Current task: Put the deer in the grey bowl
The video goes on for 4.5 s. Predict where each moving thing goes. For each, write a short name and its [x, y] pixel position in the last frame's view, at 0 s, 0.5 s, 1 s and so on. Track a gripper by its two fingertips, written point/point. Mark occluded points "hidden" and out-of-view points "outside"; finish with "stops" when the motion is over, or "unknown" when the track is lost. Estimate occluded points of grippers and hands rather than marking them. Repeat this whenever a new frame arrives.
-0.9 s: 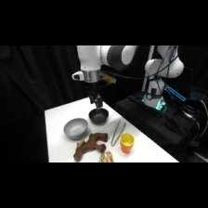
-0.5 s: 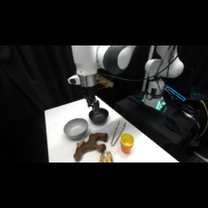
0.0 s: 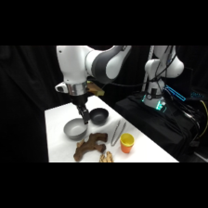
brown plush deer: [91, 145] [91, 145] [91, 145] [91, 146] [91, 146] [89, 145] [84, 142] [77, 128] [74, 120] [74, 125]
black robot gripper: [81, 115]/[86, 124] [78, 127]/[83, 136] [82, 136]/[86, 146] [84, 141]/[89, 150] [84, 143]/[88, 150] [85, 145]/[87, 150] [81, 141]/[83, 145] [74, 126]/[75, 130] [71, 119]/[72, 123] [70, 122]/[72, 127]

